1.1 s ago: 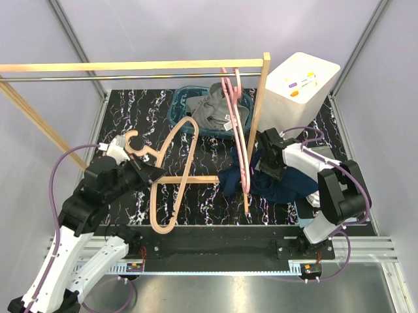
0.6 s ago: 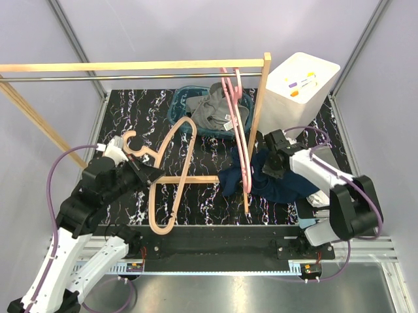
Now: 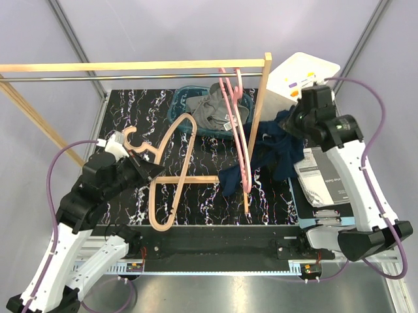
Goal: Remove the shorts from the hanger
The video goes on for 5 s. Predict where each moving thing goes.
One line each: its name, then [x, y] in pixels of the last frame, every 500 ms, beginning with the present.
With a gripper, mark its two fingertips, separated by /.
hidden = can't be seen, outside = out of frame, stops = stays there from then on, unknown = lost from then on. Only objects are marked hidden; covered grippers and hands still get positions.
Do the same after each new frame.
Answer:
navy blue shorts: [263, 151] [255, 118] [252, 66] [234, 65] [222, 89] [218, 103] stops
beige hanger: [167, 168] [167, 166] [165, 167] [164, 172] [161, 174] [157, 169] [150, 158] [144, 145] [151, 126] [156, 116] [160, 110]
robot's left gripper: [164, 168]/[164, 168] [164, 167]/[164, 167] [163, 168]/[163, 167] [162, 173]/[162, 172] [158, 174]/[158, 174] [155, 169]/[155, 169] [147, 163]/[147, 163] [140, 151]/[140, 151] [149, 132]/[149, 132] [154, 121]/[154, 121] [158, 115]/[158, 115]
robot's right gripper: [283, 126]/[284, 127] [273, 76]/[274, 77] [261, 28]/[262, 29] [236, 24]/[236, 26] [210, 78]/[211, 79] [214, 101]/[222, 107] [217, 98]/[235, 109] [241, 98]/[260, 111] [251, 118]/[269, 132] [260, 122]/[278, 137] [264, 121]/[281, 136]

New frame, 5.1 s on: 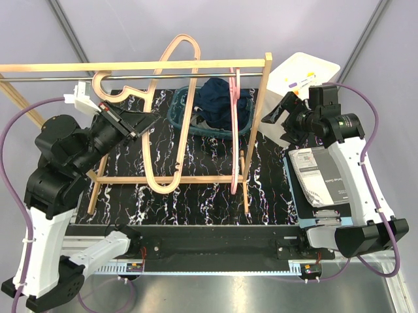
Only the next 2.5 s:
beige hanger: [160, 110] [158, 110] [153, 112] [144, 124] [130, 115] [136, 133]
robot's left gripper: [159, 114]/[159, 114] [158, 115]/[158, 115] [155, 113]/[155, 113] [148, 113]/[151, 109] [131, 142]/[143, 133] [139, 168]/[152, 160]
robot's right gripper: [264, 120]/[281, 136] [263, 123]/[280, 138] [264, 124]/[281, 140] [264, 127]/[281, 143] [268, 149]/[288, 161] [280, 157]/[300, 166]

